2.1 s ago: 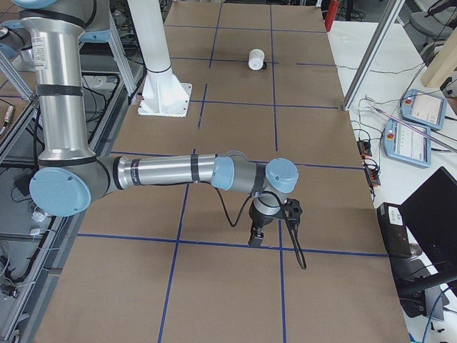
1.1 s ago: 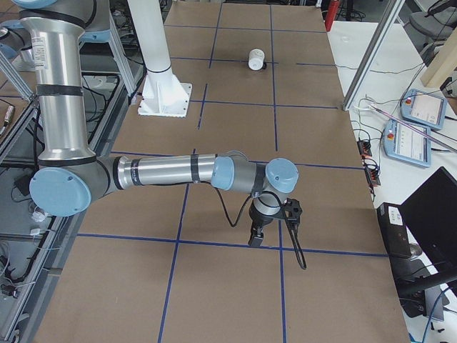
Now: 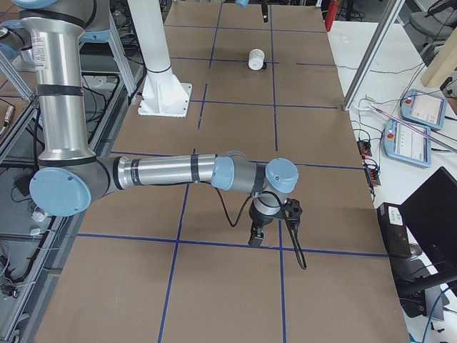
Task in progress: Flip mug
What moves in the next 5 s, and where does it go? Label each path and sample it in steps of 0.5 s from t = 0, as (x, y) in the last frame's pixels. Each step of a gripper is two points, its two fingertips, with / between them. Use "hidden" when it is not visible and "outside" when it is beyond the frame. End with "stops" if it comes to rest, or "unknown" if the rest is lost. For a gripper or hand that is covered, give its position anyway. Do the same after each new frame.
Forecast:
robot's left gripper: (263, 25)/(262, 26) (258, 35)/(259, 33) (256, 46)/(257, 42) (254, 56)/(254, 52) (250, 58)/(250, 54) (252, 59)/(252, 56) (253, 60)/(253, 58) (252, 60)/(252, 59) (252, 60)/(252, 59) (255, 58)/(255, 58) (260, 59)/(260, 59)

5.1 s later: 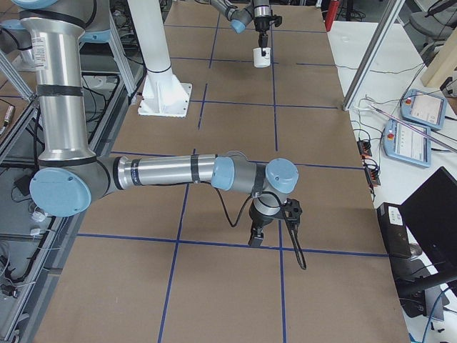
white mug with black handle: (262, 58) (266, 64) (263, 74) (256, 84) (253, 89) (251, 94) (250, 96) stops
robot's left gripper: (261, 59)/(261, 59) (268, 65)/(268, 65) (260, 78)/(260, 78) (254, 92)/(254, 92) (251, 99)/(251, 99) (249, 101)/(249, 101) (246, 103)/(246, 103) (245, 101)/(245, 105) (248, 90)/(247, 101) (258, 68)/(256, 78) (274, 44)/(269, 53)

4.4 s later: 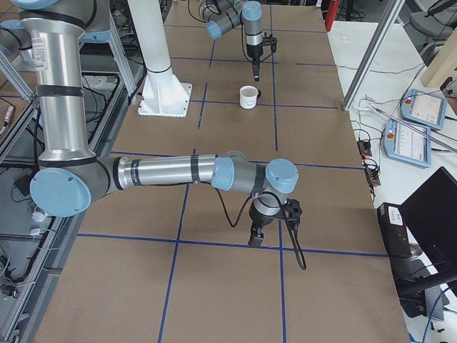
robot's left gripper: (255, 74)/(255, 83) (270, 50)/(266, 58) (283, 27)/(277, 35) (278, 9)/(273, 16) outside/(260, 4) outside/(256, 1) stops

